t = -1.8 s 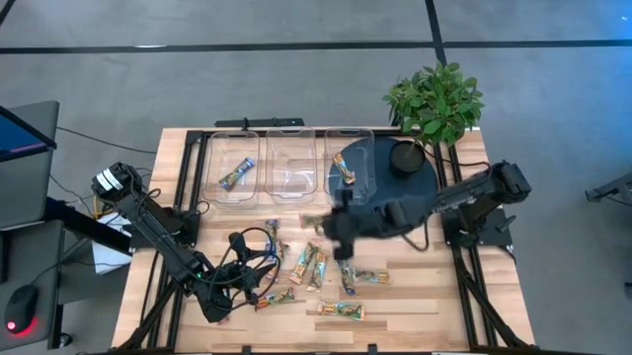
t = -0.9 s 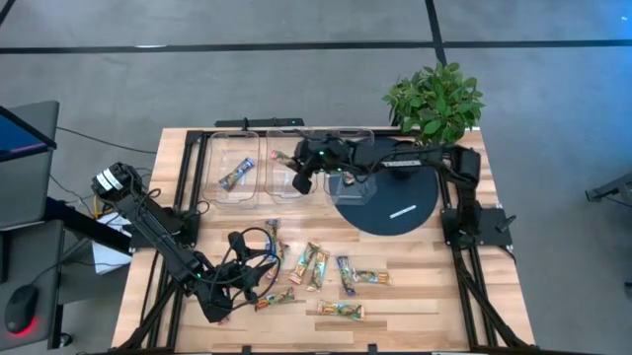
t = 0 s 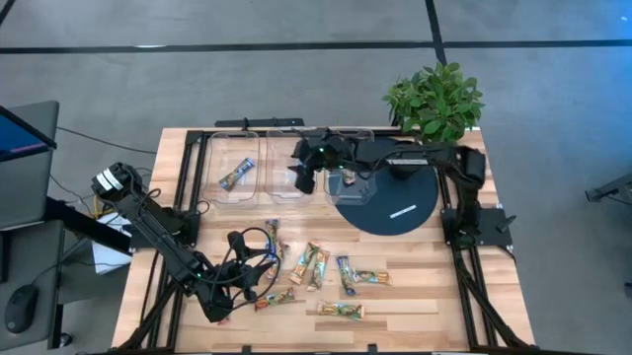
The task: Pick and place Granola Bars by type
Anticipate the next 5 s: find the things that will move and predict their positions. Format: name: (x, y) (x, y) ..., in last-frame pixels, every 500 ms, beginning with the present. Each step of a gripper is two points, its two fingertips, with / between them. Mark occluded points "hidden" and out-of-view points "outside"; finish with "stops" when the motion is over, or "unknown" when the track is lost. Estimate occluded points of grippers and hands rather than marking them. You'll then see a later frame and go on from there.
robot's left gripper: (272, 250)/(275, 261) (272, 251)/(275, 262) (274, 247)/(277, 258) (277, 243)/(280, 254) (277, 243)/(280, 254) (276, 266)/(277, 277) (252, 290)/(255, 300) (223, 295)/(231, 300) (219, 292)/(229, 298) (211, 299)/(226, 307) (207, 294)/(222, 302)
robot's right gripper: (289, 170)/(291, 160) (334, 226)/(331, 216) (366, 261)/(364, 252) (369, 275)/(367, 264) (370, 281)/(368, 264) stops

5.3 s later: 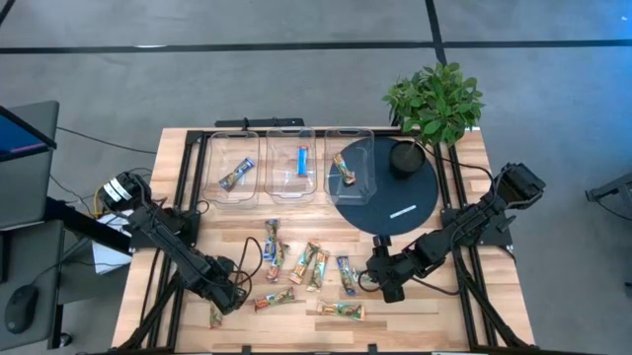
red-trimmed granola bar: (217, 309) (217, 309) (216, 305) hidden hidden hidden hidden hidden hidden hidden (293, 176)
robot's left gripper: (211, 297)/(226, 303) (212, 303)/(223, 309) (217, 301)/(222, 305) (230, 280)/(234, 285) (241, 266)/(244, 271) (253, 240)/(257, 245) (244, 195)/(248, 199) (261, 178)/(266, 182) (287, 160)/(292, 164) (284, 156)/(290, 162) (286, 159)/(293, 167)

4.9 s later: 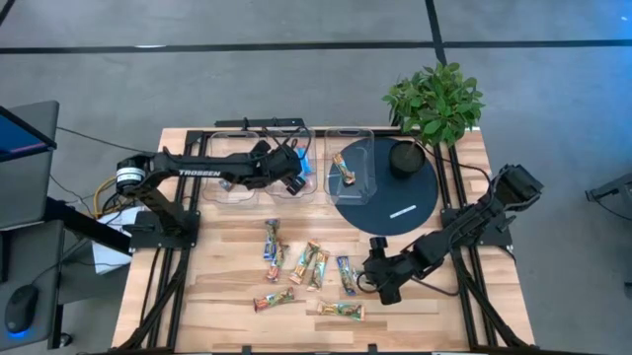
yellow-trimmed granola bar: (370, 276) (370, 276) (369, 272) (367, 267) (361, 239) (347, 176) hidden hidden hidden (342, 180) (342, 180)
robot's left gripper: (285, 158)/(293, 166) (289, 164)/(295, 172) (292, 188)/(297, 198) (278, 230)/(282, 241) (265, 253)/(269, 264) (265, 257)/(269, 269) (265, 258)/(269, 269) (267, 254)/(271, 265) (269, 248)/(274, 257) (273, 236)/(279, 245) (267, 230)/(275, 237)
robot's right gripper: (367, 282)/(363, 265) (368, 281)/(366, 266) (373, 274)/(372, 268) (369, 270)/(368, 265) (350, 243)/(350, 239) (342, 175)/(345, 171) (347, 160)/(350, 157) (345, 162)/(351, 156) (333, 175)/(342, 162) (331, 197)/(337, 181) (341, 217)/(346, 202)

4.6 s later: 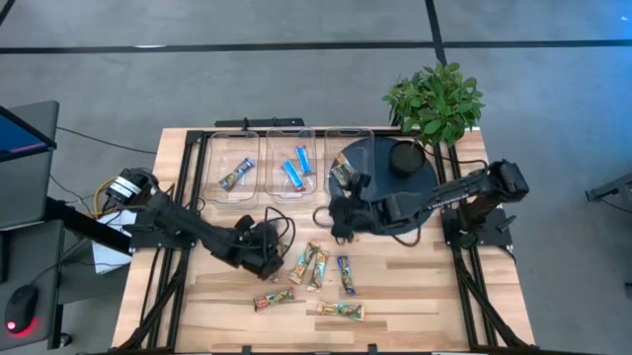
blue-trimmed granola bar: (271, 240) (271, 240) (267, 244) (256, 257) (244, 266) (245, 268) (249, 269) (247, 243) (241, 200) (235, 173) (236, 176)
robot's left gripper: (272, 234)/(279, 242) (266, 229)/(274, 236) (266, 239)/(273, 246) (253, 255)/(260, 263) (242, 259)/(248, 267) (243, 262)/(246, 267) (246, 264)/(248, 268) (254, 242)/(256, 246) (248, 183)/(251, 187) (235, 163)/(238, 166) (229, 164)/(232, 168)
robot's right gripper: (332, 202)/(337, 186) (343, 220)/(349, 204) (359, 226)/(367, 211) (366, 236)/(374, 221) (365, 234)/(374, 219) (365, 233)/(373, 218) (366, 233)/(374, 218) (366, 233)/(374, 218) (366, 232)/(374, 217) (370, 226)/(378, 213) (370, 226)/(378, 212)

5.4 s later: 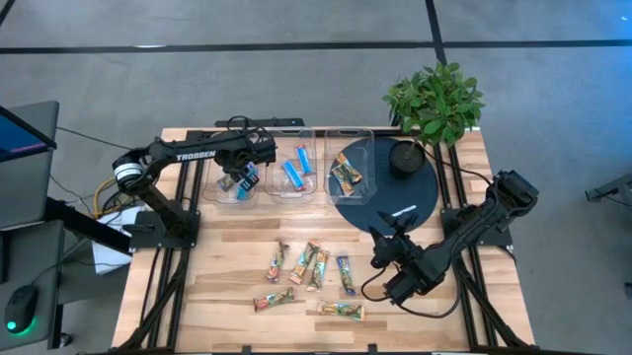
robot's left gripper: (225, 164)/(232, 171) (231, 165)/(238, 172) (254, 195)/(260, 202) (257, 220)/(261, 229) stops
robot's right gripper: (370, 226)/(378, 212) (366, 231)/(374, 216) (351, 257)/(355, 240) (345, 264)/(351, 249) (346, 303)/(342, 286) (346, 317)/(341, 300) (342, 319)/(337, 302) (343, 320)/(339, 302) (344, 318)/(339, 301) (343, 314)/(339, 300) (342, 307)/(340, 301)

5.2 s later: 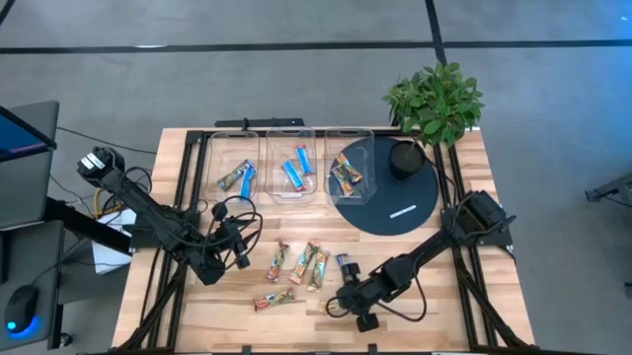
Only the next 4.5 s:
yellow-trimmed granola bar: (347, 303) (337, 304) (341, 262) (344, 229) (346, 196) (349, 170) hidden hidden (347, 175) (347, 175)
robot's left gripper: (257, 220)/(261, 229) (257, 220)/(261, 229) (257, 220)/(261, 229) (257, 220)/(261, 229) (257, 220)/(261, 228) (257, 219)/(261, 228) (257, 219)/(261, 228) (260, 223)/(263, 231) (277, 240)/(279, 249) (282, 244)/(285, 252)
robot's right gripper: (344, 306)/(342, 300) (340, 306)/(338, 301) (337, 267)/(336, 261) (333, 196)/(336, 191) (343, 165)/(347, 161) (351, 161)/(355, 158) (348, 165)/(355, 159) (330, 173)/(337, 161) (336, 214)/(338, 201) (361, 232)/(363, 221)

